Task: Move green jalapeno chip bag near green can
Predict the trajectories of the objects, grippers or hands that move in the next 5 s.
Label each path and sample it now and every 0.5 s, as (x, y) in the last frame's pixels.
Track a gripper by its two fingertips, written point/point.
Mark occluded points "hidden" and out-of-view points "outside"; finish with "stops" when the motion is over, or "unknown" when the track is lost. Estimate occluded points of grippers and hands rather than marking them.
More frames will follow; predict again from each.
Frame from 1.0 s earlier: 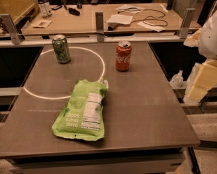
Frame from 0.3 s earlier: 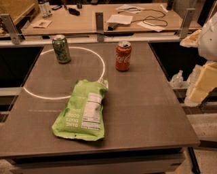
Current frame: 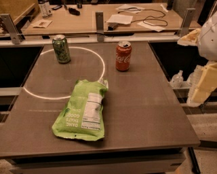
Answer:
robot gripper: (178, 42)/(189, 105) (175, 45)/(189, 108) (164, 52)/(188, 117) (145, 63)/(183, 129) (129, 75)/(177, 138) (116, 81)/(166, 139) (104, 82)/(157, 135) (101, 81)/(151, 134) (98, 80)/(147, 133) (88, 77)/(134, 127) (80, 74)/(125, 120)

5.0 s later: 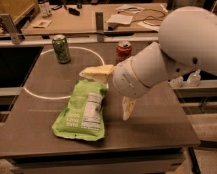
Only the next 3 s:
green chip bag: (82, 111) (82, 111) (82, 111) (80, 110) (73, 107) (68, 103) (68, 110)
robot gripper: (80, 74)/(125, 120) (69, 76)/(115, 119) (59, 82)/(109, 120) (55, 91)/(101, 120) (62, 101)/(89, 115) (70, 96)/(78, 101) (72, 89)/(76, 92)

